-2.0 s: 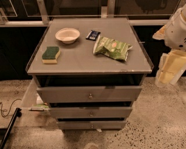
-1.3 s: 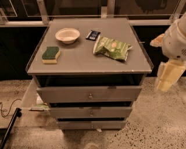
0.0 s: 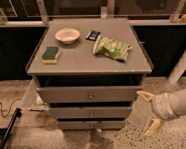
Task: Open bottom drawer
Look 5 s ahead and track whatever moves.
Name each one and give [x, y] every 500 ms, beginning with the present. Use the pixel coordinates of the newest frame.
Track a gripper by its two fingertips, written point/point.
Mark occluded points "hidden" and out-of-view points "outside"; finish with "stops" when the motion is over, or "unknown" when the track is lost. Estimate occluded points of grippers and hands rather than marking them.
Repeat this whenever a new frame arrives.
robot gripper: [137, 92]/[145, 135] [135, 94]/[143, 136] [130, 101]/[136, 139] [126, 107]/[130, 142] [124, 111]/[125, 144] [122, 112]/[124, 145] [119, 117]/[118, 147] [118, 120]/[116, 148] [116, 119]/[114, 146] [115, 119]/[112, 145] [113, 118]/[111, 145]

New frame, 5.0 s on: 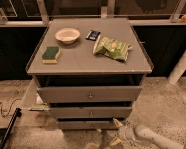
robot gripper: [113, 118]/[111, 145] [110, 119]/[110, 144] [110, 119]/[110, 141] [111, 118]/[109, 137] [111, 118]/[109, 137] [111, 118]/[108, 138] [110, 118]/[108, 140] [108, 118]/[106, 134] [107, 120]/[105, 131] [106, 123]/[105, 130] [106, 123]/[106, 131]

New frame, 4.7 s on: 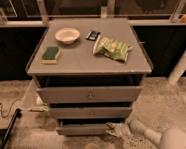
grey bottom drawer: [92, 127] [92, 127] [92, 127] [92, 127] [92, 127] [92, 127] [92, 128] [92, 130] stops
robot gripper: [106, 123]/[106, 131] [106, 123]/[106, 131] [106, 123]/[105, 131] [106, 122]/[106, 134] [107, 120]/[108, 142] [107, 122]/[106, 138] [107, 127]/[106, 135] [107, 131]/[107, 135] [108, 135]/[108, 137] [109, 131]/[109, 142] [111, 127]/[111, 146]

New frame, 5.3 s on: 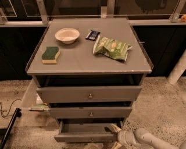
grey bottom drawer: [92, 131] [92, 131] [92, 131] [92, 131] [92, 133] [92, 134] stops
robot gripper: [112, 124]/[112, 148] [111, 124]/[112, 148] [112, 125]/[113, 148] [111, 127]/[110, 147] [110, 132]/[109, 145] [111, 137]/[110, 146] [112, 139]/[111, 147] [111, 138]/[111, 147] [112, 137]/[111, 148] [113, 134]/[113, 148] [113, 135]/[113, 148]

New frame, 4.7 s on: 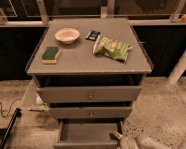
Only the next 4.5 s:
grey bottom drawer: [92, 135] [92, 135] [92, 135] [92, 136] [92, 138] stops
robot gripper: [114, 132]/[115, 148] [112, 136]/[112, 147] [112, 139]/[111, 148] [112, 141]/[112, 148] [113, 144]/[113, 148] [114, 147]/[113, 148] [114, 147]/[113, 148] [114, 147]/[113, 148] [115, 144]/[115, 148] [117, 141]/[117, 148]

